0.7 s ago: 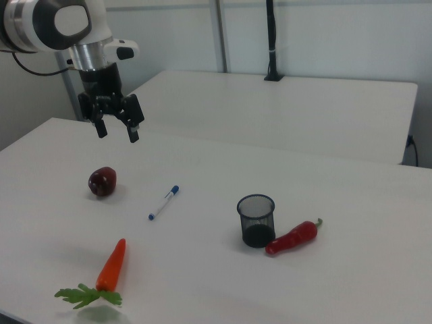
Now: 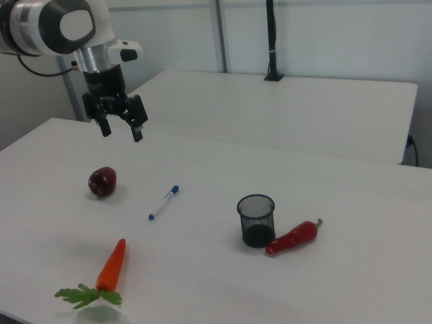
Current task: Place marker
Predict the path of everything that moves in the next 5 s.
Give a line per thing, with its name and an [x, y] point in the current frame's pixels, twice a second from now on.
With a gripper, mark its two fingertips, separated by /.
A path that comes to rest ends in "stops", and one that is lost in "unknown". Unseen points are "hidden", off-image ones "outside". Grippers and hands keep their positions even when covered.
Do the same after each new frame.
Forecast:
blue and white marker: [164, 202] [164, 202] [164, 202] [164, 202] [164, 202] [164, 200] [163, 196] [162, 192] [171, 181] [187, 166] [208, 160]
gripper: [139, 140]/[110, 136] [160, 150]/[133, 146] [172, 171]/[146, 166] [177, 187]/[153, 180] [180, 195]/[159, 190] [177, 195]/[168, 193] [176, 197]/[171, 195] [176, 192]/[171, 191] [168, 166]/[163, 165] [182, 148]/[178, 147] [230, 144]/[225, 143]

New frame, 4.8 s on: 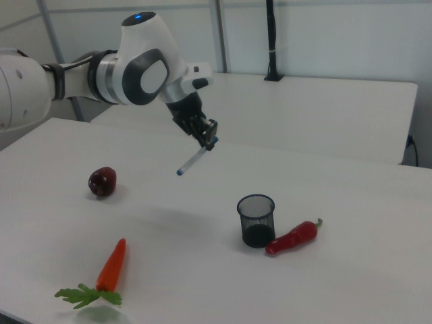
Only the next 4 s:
blue and white marker: [198, 156] [226, 168] [255, 181] [263, 195] [261, 209] [260, 214] stops
gripper: [212, 148]/[208, 146] [260, 144]/[255, 143] [278, 166]/[274, 164] [277, 178]/[272, 176] [282, 180]/[265, 173] [272, 167]/[247, 159] [221, 145]/[198, 139] [173, 131]/[150, 127] [142, 129]/[115, 126]

